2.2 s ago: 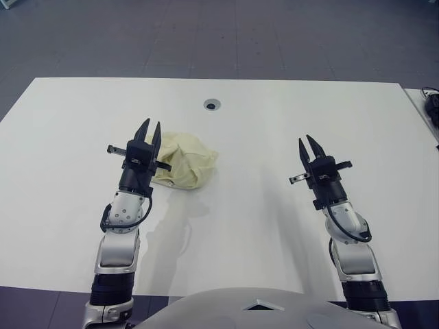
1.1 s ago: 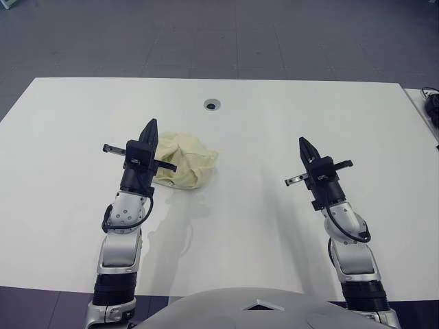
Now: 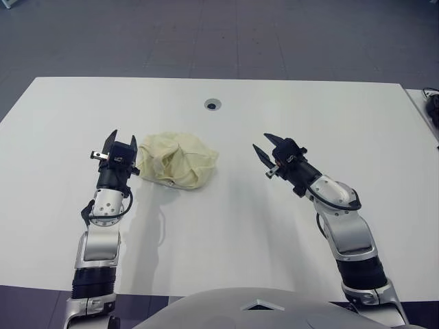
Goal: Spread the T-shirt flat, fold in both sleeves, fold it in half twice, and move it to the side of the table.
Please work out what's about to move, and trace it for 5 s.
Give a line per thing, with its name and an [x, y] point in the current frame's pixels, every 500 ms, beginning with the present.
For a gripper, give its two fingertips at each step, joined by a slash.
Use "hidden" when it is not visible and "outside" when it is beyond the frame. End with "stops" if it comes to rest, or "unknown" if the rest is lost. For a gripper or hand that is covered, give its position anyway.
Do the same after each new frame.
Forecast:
pale yellow T-shirt: [178, 160] [198, 161] [231, 182] [239, 187] [240, 187] [240, 187] [240, 187] [242, 182] [247, 169] [247, 180] [245, 195]
left gripper: [117, 130]/[134, 135] [158, 142]/[178, 168] [203, 156]/[212, 193] [214, 159]/[218, 197] [217, 159]/[218, 197] [214, 160]/[217, 196] [211, 160]/[216, 196] [207, 162]/[216, 200] [198, 117]/[214, 159] [212, 133]/[213, 175] [222, 154]/[218, 196]
right gripper: [252, 144]/[263, 134] [248, 173]/[259, 150] [269, 212]/[271, 185] [266, 218]/[266, 197] [258, 217]/[259, 202] [259, 222]/[260, 204] [267, 208]/[268, 202] [278, 148]/[278, 145] [285, 110]/[285, 104] [296, 190]/[295, 186] [287, 193]/[286, 189]

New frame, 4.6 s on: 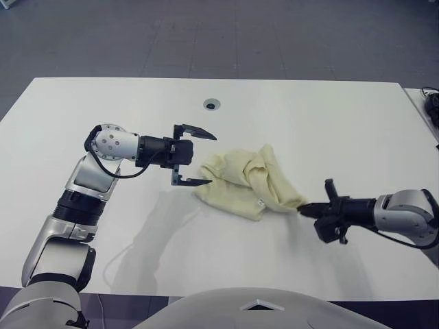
pale yellow T-shirt: [247, 183] [244, 198] [242, 214] [239, 220] [239, 220] [238, 222] [236, 195] [230, 131] [228, 90] [237, 101] [246, 112]
left gripper: [217, 139]/[213, 181] [223, 157]/[220, 200] [229, 175]/[226, 219] [233, 160]/[234, 194] [233, 171]/[234, 190] [232, 182]/[233, 190] [209, 143]/[211, 147] [193, 73]/[195, 76] [194, 39]/[195, 43] [198, 64]/[198, 67] [201, 88]/[201, 92]
right gripper: [298, 211]/[297, 208] [284, 188]/[283, 184] [270, 165]/[270, 161] [261, 138]/[259, 132] [258, 138]/[257, 132] [255, 146]/[253, 140] [269, 122]/[268, 116] [281, 72]/[282, 67] [284, 49]/[286, 43] [289, 67]/[290, 62] [295, 86]/[295, 81]

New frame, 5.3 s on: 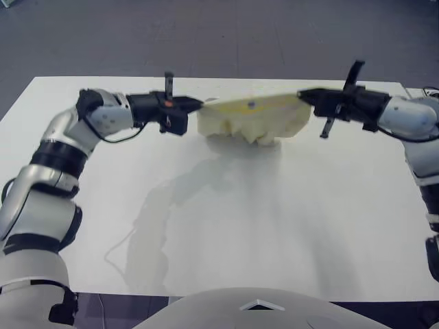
pale yellow T-shirt: [251, 119] [238, 161] [232, 188] [233, 191] [237, 189] [239, 188] [242, 185] [244, 180] [247, 176] stops
left gripper: [204, 103]/[203, 106] [214, 208]/[212, 212] [209, 213]/[209, 226] [209, 109]/[217, 138] [201, 107]/[209, 140] [201, 106]/[207, 141] [199, 121]/[205, 156] [195, 140]/[201, 176] [191, 159]/[198, 196] [163, 144]/[188, 177] [138, 175]/[169, 186]
right gripper: [298, 97]/[298, 93] [286, 202]/[285, 197] [287, 226]/[288, 214] [295, 174]/[307, 150] [308, 178]/[328, 149] [322, 165]/[347, 143] [313, 153]/[338, 134] [299, 142]/[322, 124] [285, 130]/[305, 115] [308, 111]/[344, 100] [323, 177]/[363, 175]

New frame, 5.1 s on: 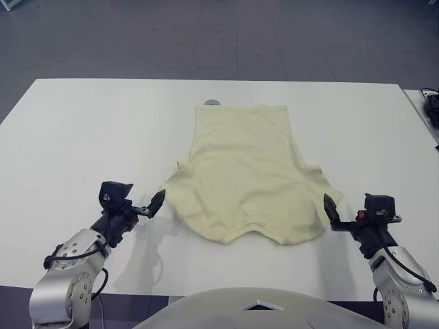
left gripper: [133, 184]/[165, 189] [156, 188]/[170, 189] [164, 181]/[168, 183] [179, 174]/[182, 176] [212, 164]/[218, 169] [185, 144]/[201, 157] [183, 139]/[201, 163] [188, 138]/[204, 166] [191, 134]/[203, 165] [189, 121]/[201, 154] [183, 114]/[198, 152]
right gripper: [325, 194]/[365, 194] [326, 197]/[348, 200] [332, 193]/[340, 194] [318, 185]/[321, 183] [278, 182]/[283, 179] [256, 183]/[268, 175] [219, 195]/[236, 172] [210, 201]/[227, 173] [210, 204]/[227, 174] [211, 202]/[227, 171] [227, 188]/[249, 156]

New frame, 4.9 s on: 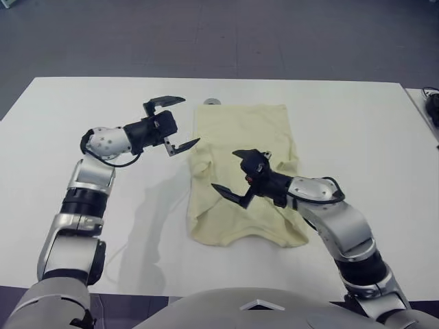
pale yellow T-shirt: [246, 176] [246, 176] [245, 177] [245, 178] [245, 178] [246, 175] [247, 174] [247, 175] [246, 191] [245, 217] [243, 231]
left gripper: [185, 100]/[200, 138] [173, 167]/[188, 208] [182, 197]/[189, 230] [193, 215]/[192, 234] [200, 213]/[198, 221] [203, 197]/[203, 202] [201, 194]/[202, 198] [199, 197]/[200, 200] [193, 223]/[193, 227] [184, 261]/[182, 267] [170, 276]/[169, 286]
right gripper: [211, 184]/[232, 152] [288, 207]/[316, 170] [299, 225]/[319, 189] [297, 241]/[312, 206] [296, 248]/[313, 214] [286, 244]/[302, 213] [287, 239]/[298, 220] [296, 237]/[301, 229] [308, 246]/[311, 240] [320, 263]/[324, 254] [338, 291]/[341, 278]

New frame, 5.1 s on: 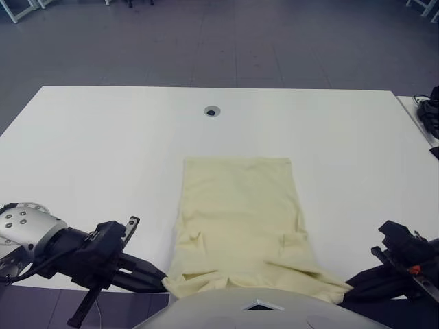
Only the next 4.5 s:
pale yellow T-shirt: [243, 233] [243, 220] [243, 208] [243, 198] [243, 194] [240, 189] [238, 184] [243, 180] [245, 179] [244, 184]
left gripper: [167, 278]/[167, 289] [175, 238]/[175, 246] [182, 197]/[184, 203] [187, 171]/[189, 175] [187, 166]/[191, 170] [180, 146]/[189, 152] [172, 129]/[192, 139] [176, 133]/[202, 153] [176, 120]/[203, 147] [177, 137]/[198, 166]
right gripper: [342, 297]/[345, 283] [319, 244]/[323, 234] [296, 191]/[301, 184] [280, 157]/[285, 152] [276, 149]/[280, 145] [270, 139]/[277, 134] [265, 136]/[281, 125] [271, 143]/[295, 129] [285, 150]/[317, 132] [285, 183]/[314, 158]

